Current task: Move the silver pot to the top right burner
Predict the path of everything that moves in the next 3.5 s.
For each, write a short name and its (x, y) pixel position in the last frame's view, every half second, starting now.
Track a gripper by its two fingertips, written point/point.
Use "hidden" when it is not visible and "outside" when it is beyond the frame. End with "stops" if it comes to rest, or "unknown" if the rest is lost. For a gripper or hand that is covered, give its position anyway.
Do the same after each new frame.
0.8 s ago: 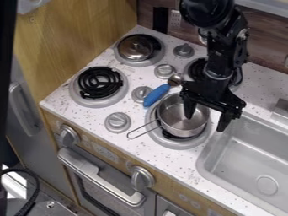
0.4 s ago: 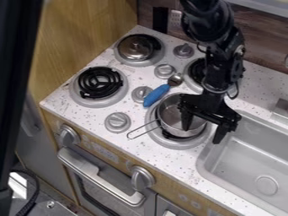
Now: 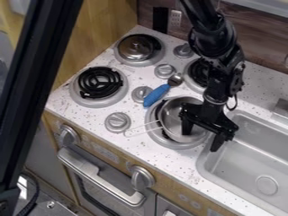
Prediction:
silver pot with wire handle: (184, 120) (187, 109) (191, 98) (195, 87) (204, 77) (212, 67) (213, 67) (213, 69)
black robot gripper: (186, 134)/(213, 151) (196, 123)/(216, 134) (207, 111)/(218, 118) (216, 99)/(222, 102) (223, 87)/(228, 90) (230, 77)/(235, 79) (223, 76)/(235, 85) (215, 72)/(236, 84)

